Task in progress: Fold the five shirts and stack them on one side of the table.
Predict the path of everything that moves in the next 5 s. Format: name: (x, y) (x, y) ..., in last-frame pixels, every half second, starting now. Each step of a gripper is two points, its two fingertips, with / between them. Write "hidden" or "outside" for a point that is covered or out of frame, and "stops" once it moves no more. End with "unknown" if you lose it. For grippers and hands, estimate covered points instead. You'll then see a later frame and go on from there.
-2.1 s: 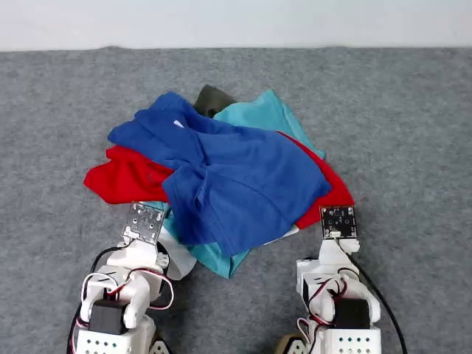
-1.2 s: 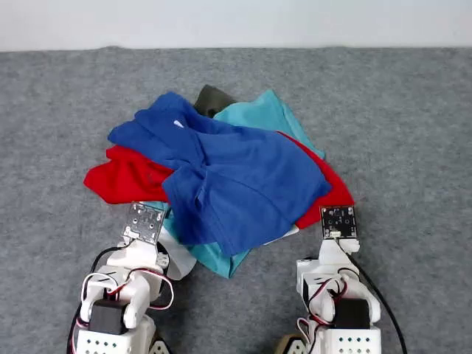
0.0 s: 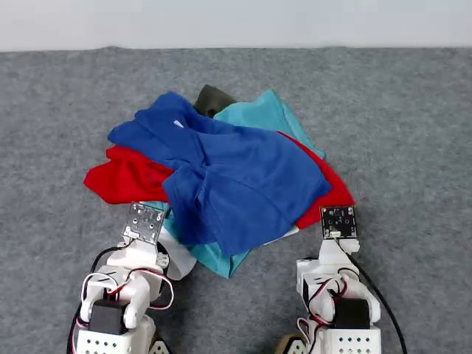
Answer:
blue shirt: (225, 173) (225, 173) (225, 173) (225, 173) (225, 173) (225, 173) (224, 173) (209, 167) (139, 159) (21, 195) hidden
red shirt: (219, 180) (219, 180) (219, 180) (219, 180) (219, 180) (219, 180) (218, 180) (209, 179) (161, 178) (52, 214) (9, 251)
teal shirt: (238, 179) (238, 179) (238, 179) (238, 179) (238, 179) (238, 179) (238, 179) (235, 176) (202, 167) (97, 186) (38, 217)
left gripper: (150, 249)/(156, 251) (150, 249)/(156, 251) (149, 246)/(156, 247) (153, 230)/(161, 233) (167, 206)/(176, 209) (181, 181)/(191, 186) (193, 194)/(221, 212) (186, 194)/(192, 196) (112, 150)/(118, 152) outside outside

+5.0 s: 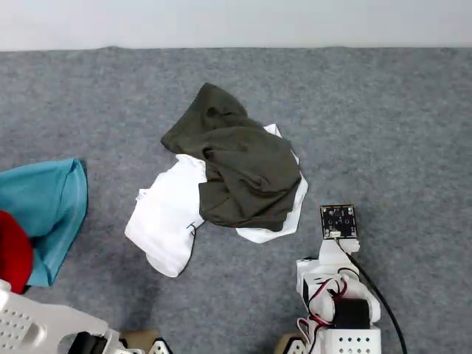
blue shirt: hidden (4, 243) hidden (4, 285) (4, 285) (4, 285) (4, 285) (4, 285) hidden (4, 285) (4, 285)
red shirt: (9, 251) (13, 254) (13, 262) stops
dark olive shirt: (236, 161) (236, 161) (236, 161) (236, 161) (236, 161) (236, 161) (236, 160) (219, 152) (140, 139) (31, 205) (35, 211)
left gripper: outside outside outside outside (171, 157)/(205, 172) (209, 178)/(234, 194) (218, 185)/(224, 189) (181, 152)/(187, 156) (49, 92)/(55, 96) outside outside

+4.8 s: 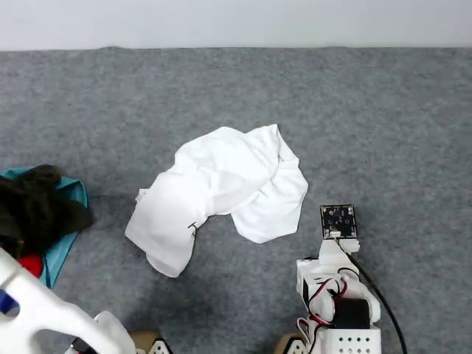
white printed shirt: (218, 193) (218, 193) (218, 193) (218, 193) (218, 193) (219, 193) (219, 193) (222, 189) (224, 185) (205, 185) (187, 189)
left gripper: outside (0, 223)/(13, 223) (24, 206)/(56, 205) (99, 191)/(138, 192) (152, 192)/(191, 200) (167, 218)/(193, 230) (170, 242)/(182, 248) (167, 230)/(174, 233) (160, 204)/(166, 207) (111, 184)/(117, 185) (72, 172)/(83, 173)
right gripper: (316, 260)/(310, 260) (316, 260)/(310, 260) (316, 260)/(310, 260) (316, 260)/(310, 260) (316, 260)/(310, 260) (316, 260)/(310, 260) (316, 260)/(310, 260) (316, 260)/(310, 260) (316, 260)/(310, 260) (320, 237)/(313, 236) (313, 223)/(302, 223)

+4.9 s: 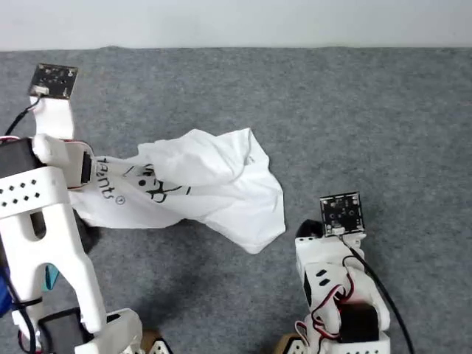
white printed shirt: (188, 187) (181, 195) (178, 198) (178, 198) (176, 197) (164, 194) (223, 176) (225, 176) (226, 170) (232, 172) (239, 168)
left gripper: (72, 172)/(79, 173) (73, 173)/(99, 174) (75, 178)/(110, 179) (75, 180)/(112, 182) (80, 187)/(117, 192) (82, 186)/(119, 191) (146, 206)/(179, 225) (153, 209)/(185, 225) (105, 156)/(135, 167) (150, 198)/(178, 215) (176, 213)/(198, 230)
right gripper: (316, 223)/(307, 221) (300, 226)/(283, 232) (285, 226)/(265, 237) (271, 230)/(260, 237) (260, 214)/(254, 218) (274, 137)/(268, 141) (313, 104)/(306, 108) (314, 103)/(308, 106) (316, 101)/(310, 105) (327, 100)/(320, 103) (336, 99)/(329, 102)

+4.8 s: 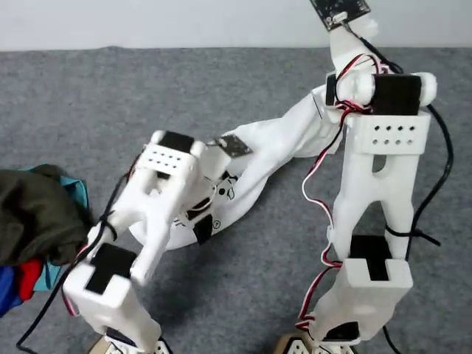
white printed shirt: (236, 173) (243, 162) (248, 155) (244, 164) (240, 174) (240, 174) (240, 174) (241, 173) (241, 173) (240, 163) (240, 167)
left gripper: (177, 223)/(204, 243) (174, 199)/(189, 211) (167, 179)/(175, 184) (145, 173)/(163, 182) (124, 167)/(151, 179) (105, 133)/(136, 142) (125, 153)/(148, 160) (144, 173)/(159, 178) (164, 193)/(170, 196) (154, 162)/(160, 166) (150, 175)/(163, 184)
right gripper: (333, 100)/(326, 103) (341, 99)/(335, 102) (346, 99)/(339, 102) (334, 106)/(328, 109) (323, 112)/(316, 116) (335, 108)/(328, 112) (332, 110)/(325, 114) (328, 112)/(322, 116) (325, 114)/(319, 117) (328, 105)/(322, 108) (331, 101)/(324, 105)

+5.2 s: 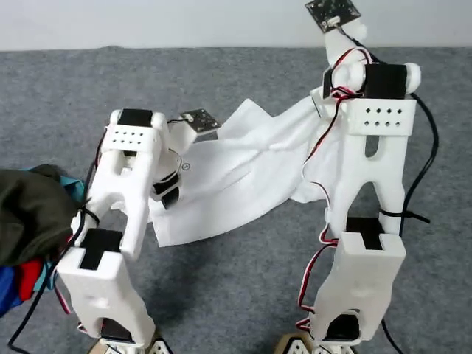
white printed shirt: (240, 173) (240, 173) (240, 173) (240, 172) (236, 159) (229, 130) (225, 145) (235, 206) (248, 220) (244, 208) (240, 192)
left gripper: (149, 192)/(168, 208) (155, 204)/(175, 222) (157, 206)/(176, 223) (153, 190)/(165, 200) (129, 156)/(135, 159) (79, 98)/(85, 100) (30, 96)/(37, 97) (16, 152)/(24, 155) (49, 155)/(56, 160) (84, 132)/(91, 137) (115, 110)/(121, 113)
right gripper: (333, 102)/(326, 105) (333, 102)/(326, 105) (333, 102)/(326, 105) (333, 102)/(326, 105) (347, 95)/(340, 97) (383, 77)/(376, 78) (421, 89)/(414, 88) (444, 134)/(437, 131) (420, 139)/(414, 137) (371, 115)/(364, 116) (329, 90)/(323, 93)

